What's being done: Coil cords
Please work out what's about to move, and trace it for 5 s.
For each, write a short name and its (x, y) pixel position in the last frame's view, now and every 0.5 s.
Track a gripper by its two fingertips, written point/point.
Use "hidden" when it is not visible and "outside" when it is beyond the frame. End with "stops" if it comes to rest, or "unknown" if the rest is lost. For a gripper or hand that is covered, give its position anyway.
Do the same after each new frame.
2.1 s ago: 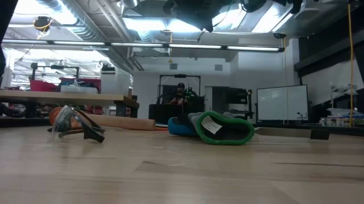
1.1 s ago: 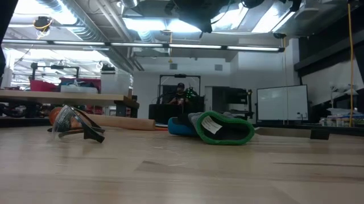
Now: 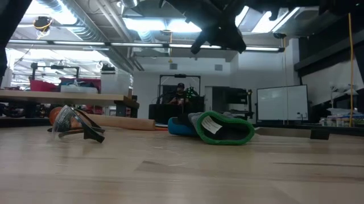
black spool with white labels: hidden (224, 39) (227, 54) (236, 52) (242, 27) (248, 2) hidden hidden hidden hidden hidden
green cord: hidden hidden (227, 52) (235, 48) (241, 25) (246, 2) hidden hidden hidden hidden hidden
robot's left gripper: (244, 49)/(244, 49) (246, 47)/(246, 47) (244, 45)/(244, 45) (229, 39)/(229, 39) (222, 44)/(222, 44) (234, 23)/(234, 23) outside outside outside outside outside
robot's right gripper: outside (227, 25)/(227, 25) (231, 50)/(231, 50) (240, 51)/(240, 51) (252, 22)/(252, 22) outside outside outside outside outside outside

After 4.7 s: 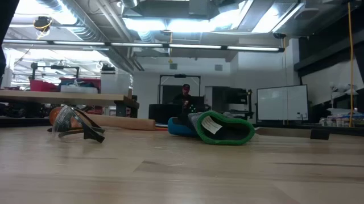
black spool with white labels: hidden hidden hidden hidden (144, 20) (150, 67) (140, 90) (131, 112) (130, 122) stops
green cord: hidden hidden hidden hidden (141, 24) (147, 70) (138, 92) (130, 115) (111, 124) (94, 124) (94, 125)
clear safety glasses: (76, 124) (76, 124) (76, 124) (76, 124) (76, 124) (76, 124) (76, 124) (76, 124) (69, 124) (55, 124) (51, 125)
robot's left gripper: outside outside outside outside (132, 16)/(132, 16) (136, 61)/(136, 61) (120, 101)/(120, 101) (110, 121)/(110, 121) (108, 132)/(113, 128) (105, 132)/(113, 125) (119, 127)/(126, 121)

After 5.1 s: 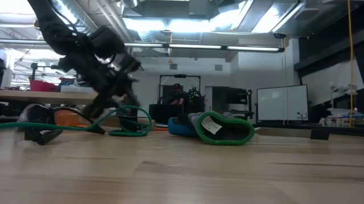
robot's left gripper: (130, 119)/(136, 112) (149, 58)/(150, 53) (130, 22)/(130, 20) (106, 8)/(106, 8) (88, 5)/(88, 5) (92, 20)/(92, 20) (89, 24)/(89, 24) (87, 26)/(87, 26) (84, 24)/(84, 24) (85, 46)/(85, 46) (93, 55)/(93, 55)
robot's right gripper: outside outside outside outside outside (315, 2)/(311, 8) (305, 15)/(301, 21) (300, 26)/(297, 32) (300, 31)/(296, 37) (300, 40)/(297, 45) (288, 59)/(287, 63)

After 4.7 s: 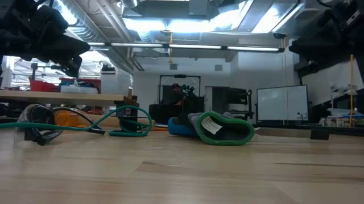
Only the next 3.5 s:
robot's left gripper: (88, 49)/(87, 49) (94, 57)/(94, 57) (94, 64)/(94, 64) stops
robot's right gripper: (298, 44)/(295, 48) (286, 55)/(285, 59) (284, 65)/(283, 69) stops

